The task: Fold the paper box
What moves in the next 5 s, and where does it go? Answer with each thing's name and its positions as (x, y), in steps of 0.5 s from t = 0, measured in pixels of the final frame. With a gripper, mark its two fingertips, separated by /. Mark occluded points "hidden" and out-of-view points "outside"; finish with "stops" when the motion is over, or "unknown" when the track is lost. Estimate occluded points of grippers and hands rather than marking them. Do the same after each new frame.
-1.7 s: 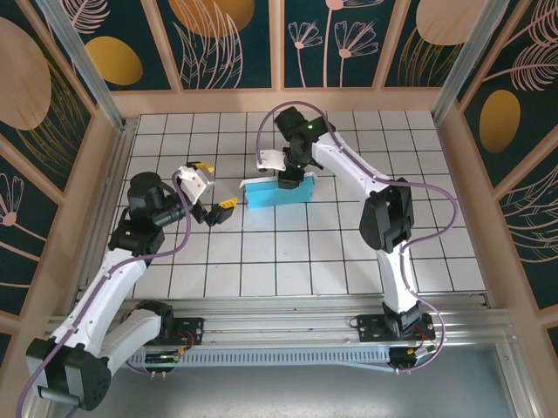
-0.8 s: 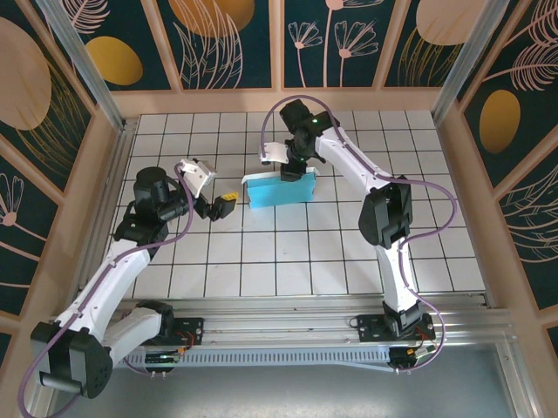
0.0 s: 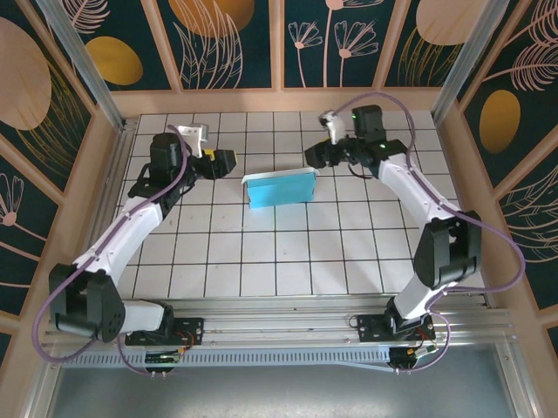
robot's left gripper: (215, 152)/(233, 153) (231, 166)/(246, 167) (234, 172)/(248, 173) (238, 175)/(247, 176) (242, 178)/(247, 178) (244, 177)/(247, 177) (247, 176)/(251, 176) (237, 168)/(245, 168) (225, 171)/(236, 173) (230, 176)/(239, 177) (234, 177)/(239, 178)
robot's right gripper: (304, 155)/(317, 147) (316, 164)/(326, 164) (312, 171)/(318, 171) (311, 173)/(316, 173) (312, 173)/(315, 173) stops

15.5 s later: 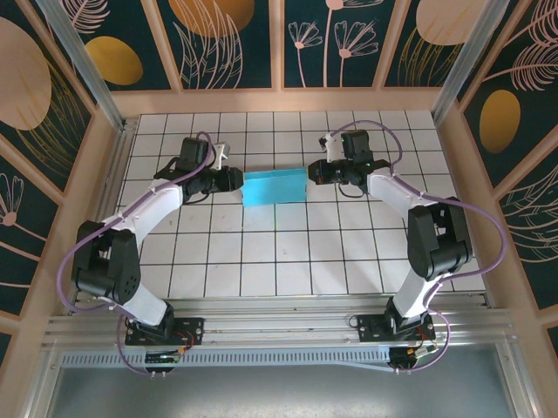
robot's left gripper: (234, 180)/(242, 179) (230, 173)/(243, 168) (236, 172)/(243, 165) (237, 176)/(241, 172) stops
robot's right gripper: (308, 173)/(308, 173) (308, 173)/(308, 173) (308, 173)/(308, 173) (307, 173)/(308, 173) (307, 174)/(309, 174) (306, 166)/(312, 166) (302, 160)/(309, 164) (304, 168)/(309, 171) (306, 172)/(309, 174) (308, 168)/(314, 171) (305, 158)/(317, 165)

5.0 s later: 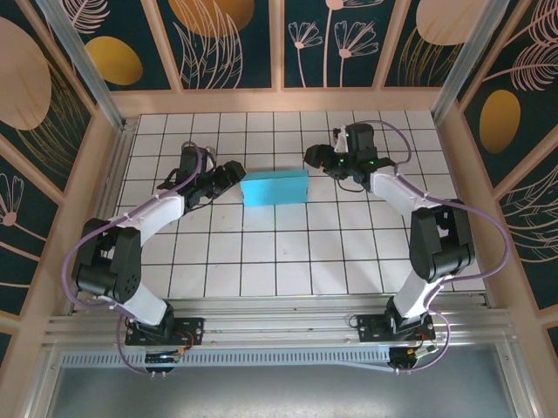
blue paper box: (275, 188) (275, 188) (276, 189) (280, 192) (282, 201) (283, 214) (284, 225) (284, 221) (283, 195) (276, 150) (279, 141)
robot's left gripper: (228, 183)/(242, 172) (239, 183)/(246, 178) (242, 182)/(245, 179) (244, 183)/(248, 181) (252, 199)/(258, 195) (248, 248)/(257, 242) (245, 225)/(261, 219) (252, 227)/(258, 224) (254, 200)/(261, 197) (247, 150)/(253, 146) (250, 146)/(256, 142)
robot's right gripper: (305, 158)/(317, 165) (297, 172)/(308, 177) (302, 174)/(308, 177) (304, 176)/(310, 179) (310, 193)/(319, 197) (309, 231)/(321, 237) (311, 218)/(325, 225) (310, 222)/(317, 225) (311, 190)/(317, 193) (301, 150)/(307, 154) (302, 135)/(307, 138)

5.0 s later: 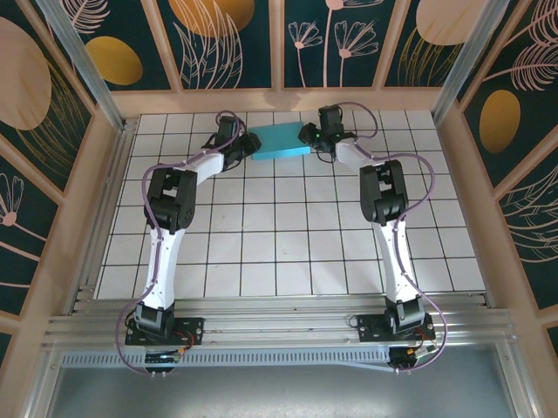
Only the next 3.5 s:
robot's left gripper: (250, 146)/(256, 142) (247, 139)/(254, 136) (247, 142)/(259, 135) (235, 130)/(255, 120) (201, 137)/(227, 131) (163, 184)/(195, 179) (148, 199)/(180, 193) (148, 193)/(179, 189)
robot's right gripper: (301, 135)/(307, 138) (299, 135)/(304, 138) (295, 132)/(305, 138) (301, 126)/(314, 133) (343, 118)/(372, 123) (391, 180)/(419, 192) (376, 196)/(404, 200) (377, 187)/(406, 192)

